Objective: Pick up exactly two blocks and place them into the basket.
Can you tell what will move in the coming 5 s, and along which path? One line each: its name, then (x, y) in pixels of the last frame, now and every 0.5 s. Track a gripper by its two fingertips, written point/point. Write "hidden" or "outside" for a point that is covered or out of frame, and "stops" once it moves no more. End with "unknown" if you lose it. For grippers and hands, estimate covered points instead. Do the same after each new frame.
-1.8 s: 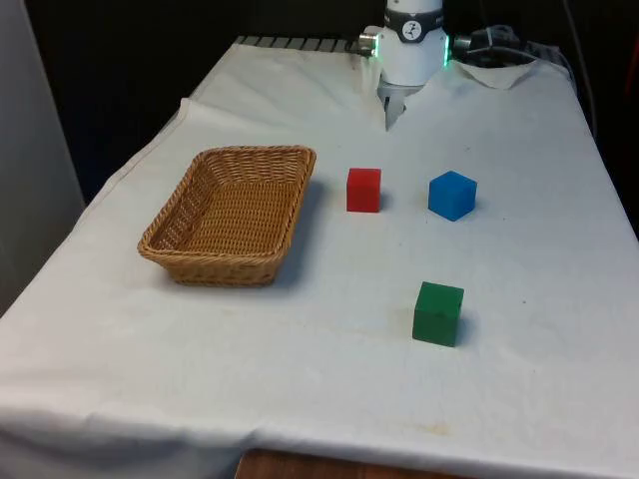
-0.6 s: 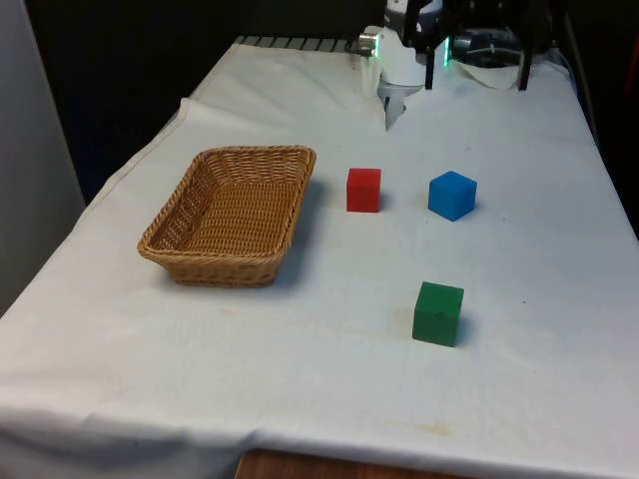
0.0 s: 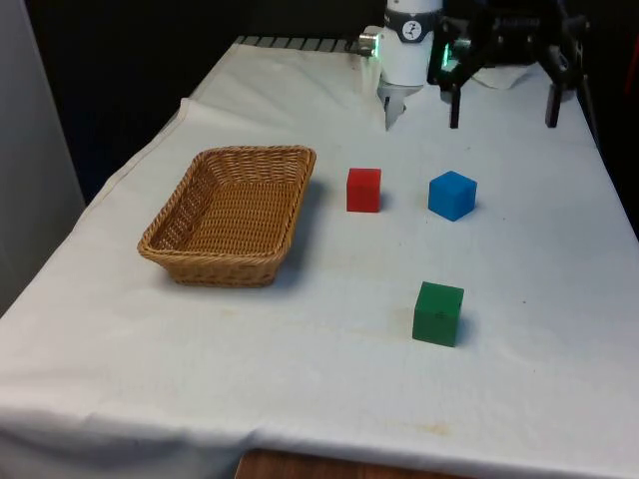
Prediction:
green cube: (438, 313) (438, 313) (438, 313) (438, 313) (438, 313) (438, 313) (438, 313) (433, 306) (424, 279) (414, 252) (396, 224)
black two-finger gripper: (453, 127)/(550, 126) (434, 176)/(528, 176) (415, 226)/(506, 227) (404, 266)/(492, 268) (406, 295)/(492, 297) (403, 315)/(488, 318) (399, 321)/(476, 324) (407, 322)/(458, 323) (397, 295)/(449, 295) (387, 267)/(439, 268) (370, 238)/(421, 238)

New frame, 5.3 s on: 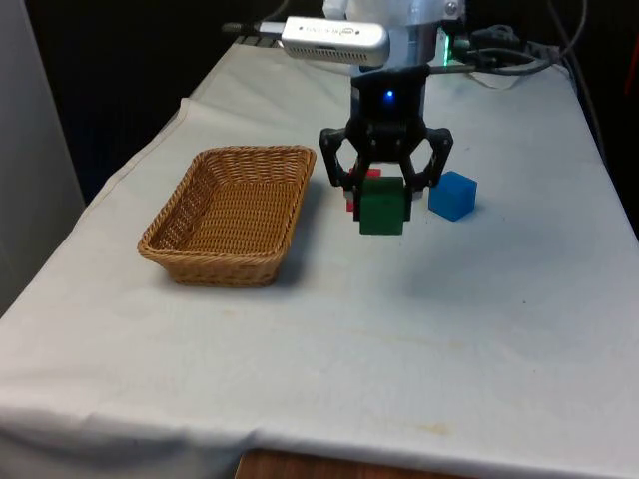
green cube: (382, 206) (348, 194) (314, 182) (277, 174) (238, 169) (232, 196) (240, 217) stops
black two-finger gripper: (356, 220)/(407, 220) (323, 207)/(372, 208) (290, 195)/(337, 196) (254, 188)/(300, 188) (216, 183)/(261, 183) (210, 207)/(252, 209) (201, 206)/(269, 207) (205, 178)/(276, 178) (209, 151)/(283, 150) (215, 127)/(290, 126) (224, 121)/(298, 117)

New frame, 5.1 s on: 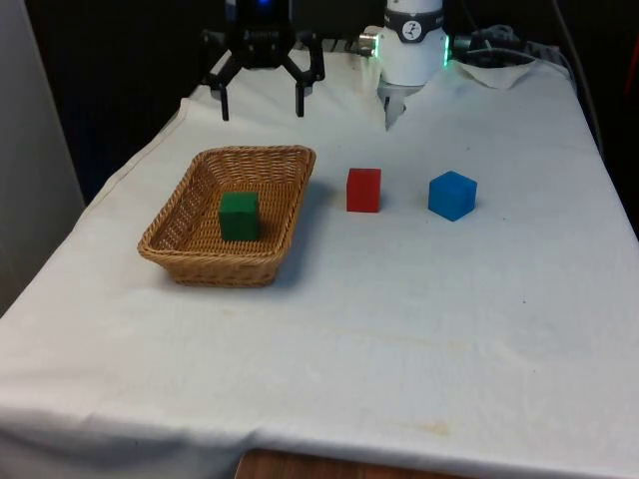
red cube: (363, 190) (363, 190) (363, 190) (363, 190) (363, 190) (363, 190) (363, 190) (364, 190) (366, 190) (367, 191) (365, 177)
black two-finger gripper: (226, 120)/(300, 116) (268, 139)/(337, 134) (282, 148)/(350, 144) (297, 157)/(362, 154) (304, 158)/(368, 156) (316, 157)/(380, 156) (328, 157)/(391, 157) (336, 164)/(393, 164) (342, 175)/(390, 177) (348, 187)/(386, 190) (346, 173)/(385, 175)

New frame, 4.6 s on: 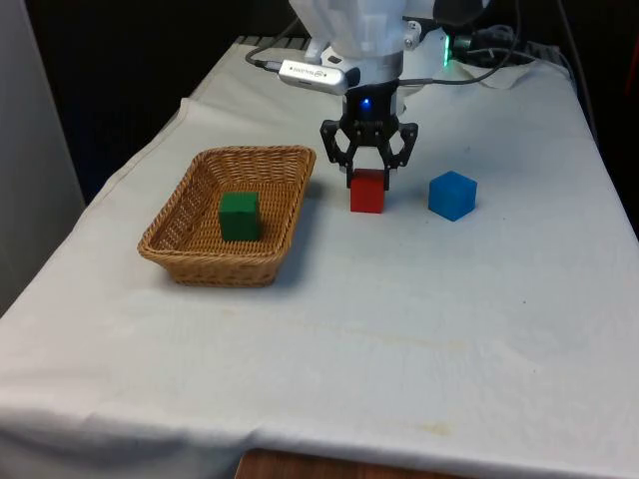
red cube: (367, 191) (365, 173) (347, 159) (313, 148) (275, 141) (263, 166) (258, 176) stops
black two-finger gripper: (348, 187)/(386, 190) (345, 170)/(384, 171) (327, 155)/(367, 156) (293, 143)/(333, 145) (254, 135)/(294, 139) (244, 158)/(282, 163) (235, 158)/(289, 167) (229, 146)/(291, 156) (240, 127)/(304, 135) (275, 113)/(342, 119) (297, 108)/(365, 112)

